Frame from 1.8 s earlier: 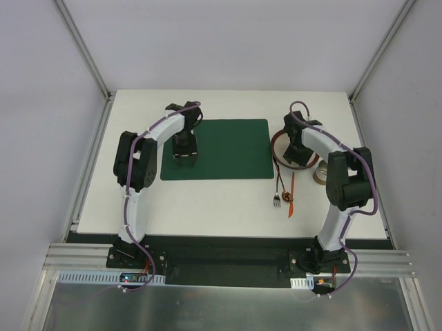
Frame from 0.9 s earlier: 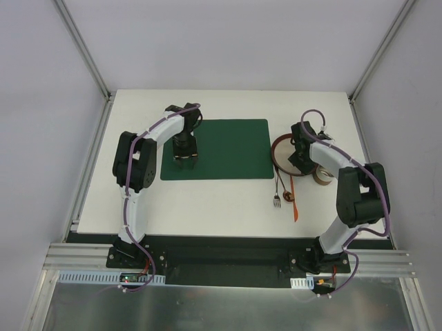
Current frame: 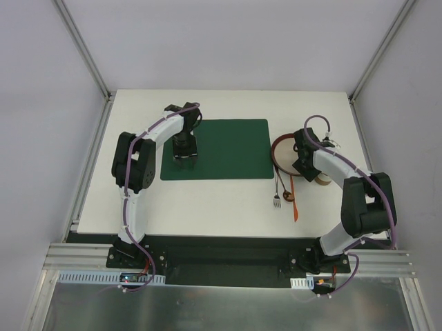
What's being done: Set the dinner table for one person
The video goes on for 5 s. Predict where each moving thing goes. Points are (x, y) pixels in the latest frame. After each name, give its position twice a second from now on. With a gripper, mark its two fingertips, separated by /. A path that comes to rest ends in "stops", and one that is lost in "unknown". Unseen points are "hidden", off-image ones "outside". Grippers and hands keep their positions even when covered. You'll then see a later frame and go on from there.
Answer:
red-rimmed plate: (294, 154) (294, 154) (285, 151) (280, 150) (281, 150) (282, 150) (282, 150) (282, 150) (280, 148) stops
green placemat: (217, 150) (217, 150) (210, 150) (207, 150) (207, 150) (207, 150) (207, 150) (207, 150) (205, 150) stops
robot's left gripper: (183, 167)/(192, 167) (183, 168)/(192, 167) (183, 168)/(192, 167) (183, 168)/(192, 167) (183, 166)/(194, 165) (204, 151)/(216, 150) (224, 152)/(237, 151) (225, 154)/(237, 154) (223, 154)/(235, 154) stops
robot's right gripper: (301, 171)/(308, 178) (298, 172)/(305, 179) (302, 170)/(302, 170) (302, 165)/(302, 165) (303, 154)/(305, 156) (302, 153)/(309, 157) (297, 154)/(311, 161) (296, 161)/(307, 168) (297, 161)/(301, 164) (298, 160)/(299, 160) (301, 157)/(301, 158)

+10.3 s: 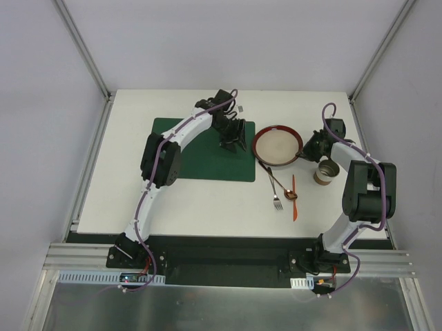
red-rimmed plate: (278, 146) (277, 146) (277, 146) (276, 146) (276, 146) (276, 146) (276, 146) (276, 146) (274, 145) (272, 144) (266, 143)
robot's left gripper: (238, 151)/(247, 149) (250, 150)/(258, 148) (255, 149)/(261, 146) (252, 152)/(258, 149) (246, 153)/(252, 150) (249, 151)/(255, 147) (253, 150)/(258, 146) (255, 149)/(256, 148) (254, 149)/(255, 149) (251, 150)/(252, 149) (245, 147)/(246, 147)
robot's right gripper: (297, 154)/(298, 154) (297, 154)/(297, 155) (297, 155)/(297, 155) (296, 155)/(296, 155) (296, 155)/(296, 155) (296, 155)/(296, 155) (296, 155)/(296, 156) (296, 155)/(296, 155) (296, 153)/(297, 153) (294, 153)/(294, 153) (288, 150)/(288, 150)

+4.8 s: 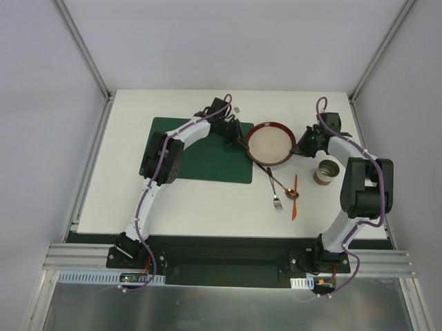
red-rimmed plate: (270, 143) (257, 142) (244, 141) (232, 141) (221, 142) (214, 143) (208, 145) (205, 144) (203, 145) (201, 146) (200, 146)
robot's left gripper: (249, 148)/(249, 147) (237, 147)/(237, 147) (222, 147)/(222, 146) (211, 147)/(212, 146) (199, 148)/(200, 148) (191, 150)/(192, 149) (185, 151)/(186, 151) (182, 151)/(182, 151) (180, 153)/(181, 153) (173, 156)/(178, 152) (168, 153)/(175, 148)
robot's right gripper: (291, 151)/(292, 151) (280, 148)/(281, 149) (266, 147)/(266, 147) (256, 146)/(256, 146) (244, 146)/(244, 146) (237, 147)/(237, 147) (231, 149)/(231, 149) (228, 149)/(228, 149) (227, 149)/(228, 149) (224, 149)/(229, 151) (233, 146)/(240, 147)

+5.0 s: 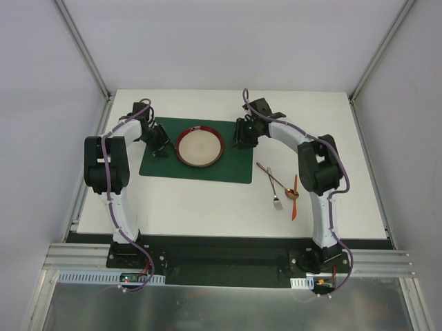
red-rimmed plate: (200, 146) (200, 146) (200, 146) (200, 146) (201, 147) (206, 148) (211, 149) stops
green placemat: (198, 150) (198, 150) (198, 150) (198, 150) (200, 150) (205, 152) (210, 153) stops
robot's left gripper: (168, 154)/(175, 148) (169, 135)/(175, 130) (173, 157)/(178, 154) (170, 157)/(176, 155) (169, 156)/(175, 153) (168, 156)/(174, 154) (168, 157)/(174, 155) (172, 163)/(177, 161) (175, 161)/(177, 160) stops
robot's right gripper: (232, 146)/(239, 148) (243, 152)/(243, 152) (236, 164)/(236, 164) (232, 163)/(232, 163) (233, 163)/(233, 163) (239, 161)/(239, 161) (249, 159)/(249, 159) (249, 159)/(249, 159) (251, 158)/(251, 158) (254, 158)/(254, 158) (257, 150)/(257, 150)

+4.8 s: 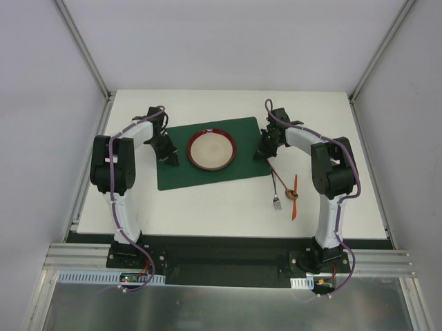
robot's left gripper: (176, 164)/(178, 163) (176, 164)/(178, 163) (176, 164)/(178, 163) (177, 162)/(179, 161) (179, 157)/(181, 156) (179, 152)/(182, 151) (179, 155)/(182, 154) (180, 156)/(182, 155) stops
robot's right gripper: (255, 158)/(255, 158) (254, 135)/(254, 135) (254, 143)/(254, 143) (257, 145)/(257, 145) (261, 149)/(261, 149) (263, 151)/(263, 151) (263, 151)/(263, 151) (266, 151)/(266, 151) (266, 147)/(266, 147) stops

